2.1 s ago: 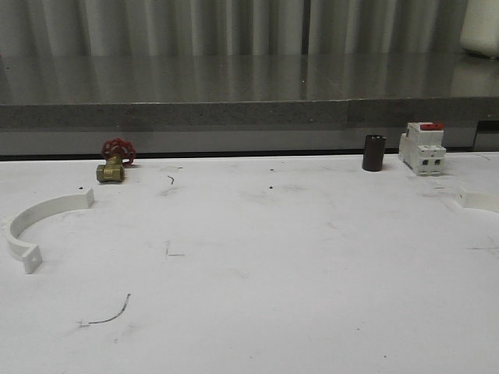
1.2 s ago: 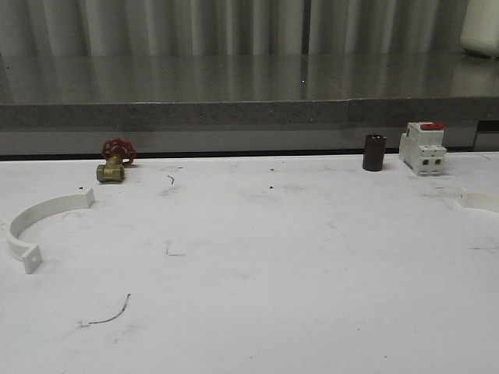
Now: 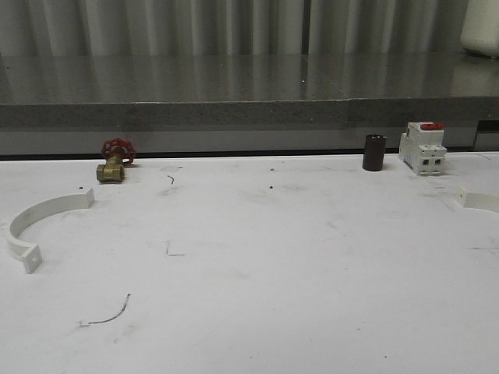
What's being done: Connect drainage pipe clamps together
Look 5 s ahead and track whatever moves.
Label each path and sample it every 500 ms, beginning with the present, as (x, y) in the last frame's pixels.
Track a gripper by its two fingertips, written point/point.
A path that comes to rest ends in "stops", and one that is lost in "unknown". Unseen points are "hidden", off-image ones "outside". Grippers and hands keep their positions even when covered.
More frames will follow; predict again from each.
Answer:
white half-ring pipe clamp: (45, 228) (45, 228) (45, 228) (45, 228) (45, 228) (45, 228) (45, 227) (80, 215) (173, 185) (265, 156) (260, 211)
robot's left gripper: outside outside outside outside outside/(23, 214) outside/(29, 229) (5, 239)/(23, 238) (10, 235)/(22, 235) (129, 138)/(140, 139) (234, 164)/(247, 164) (230, 217)/(243, 217)

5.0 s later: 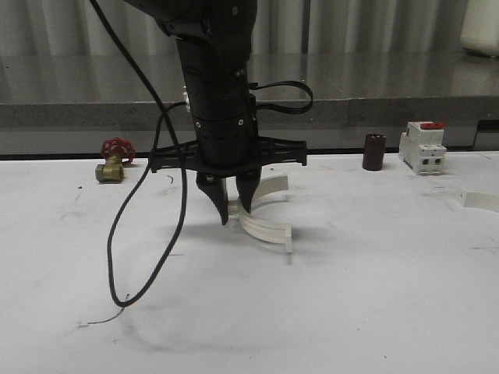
white half-ring pipe clamp: (260, 211) (261, 210) (260, 222) stops
robot's left gripper: (230, 217)/(243, 216) (229, 218)/(242, 217) (225, 229)/(239, 228) (219, 229)/(248, 228) (220, 99)/(250, 103) (110, 0)/(137, 2) outside outside stops

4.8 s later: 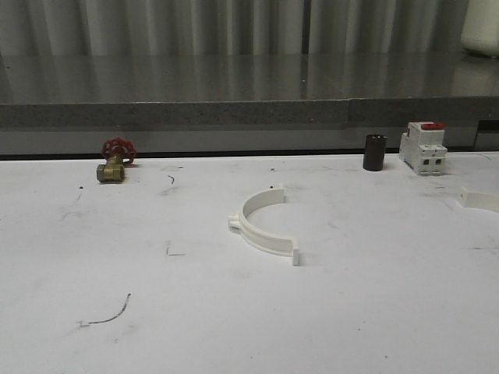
white half-ring pipe clamp: (490, 207) (490, 207) (490, 207) (442, 177) (394, 147) (346, 117) (336, 166) (326, 215) (321, 221) (319, 221) (318, 223)
robot's right gripper: outside outside outside outside (485, 175)/outside (366, 119)/(386, 120) (357, 186)/(376, 186) (345, 213)/(364, 213) (337, 222)/(356, 222) (334, 222)/(352, 222) (332, 221)/(351, 222)

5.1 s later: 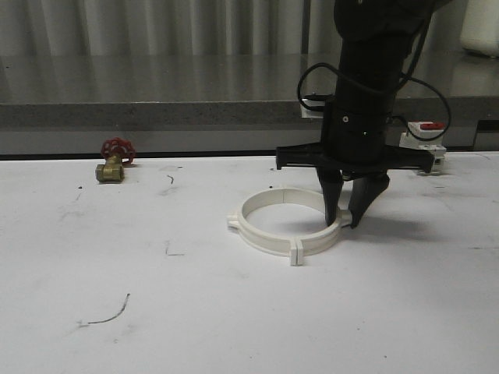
robot's right gripper: (331, 221)/(352, 222) (325, 186)/(357, 186) (426, 47)/(461, 44) outside outside stops

